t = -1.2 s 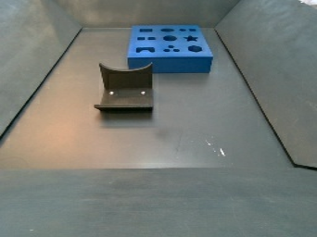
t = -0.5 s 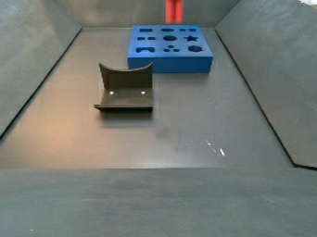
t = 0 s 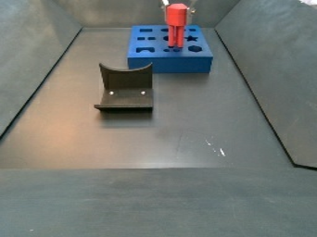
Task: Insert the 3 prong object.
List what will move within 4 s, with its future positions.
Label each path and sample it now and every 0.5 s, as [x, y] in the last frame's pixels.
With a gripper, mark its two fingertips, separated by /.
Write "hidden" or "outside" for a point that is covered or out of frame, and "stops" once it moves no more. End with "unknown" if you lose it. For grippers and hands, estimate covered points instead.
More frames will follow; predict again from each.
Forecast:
red three-prong peg: [176, 24] [174, 24] [172, 25] [171, 22] [172, 25] [171, 27] [171, 28] [178, 34] [179, 37]
blue board with shaped holes: [169, 50] [169, 50] [168, 51] [167, 51] [167, 51] [167, 51] [169, 51] [174, 51] [176, 50]
robot gripper: [165, 21]/[188, 23] [163, 22]/[185, 26] [161, 24]/[182, 28] [160, 21]/[182, 24] [160, 24]/[184, 27] [159, 26]/[183, 28] [159, 28]/[183, 29] [166, 37]/[190, 38] [168, 41]/[192, 43]

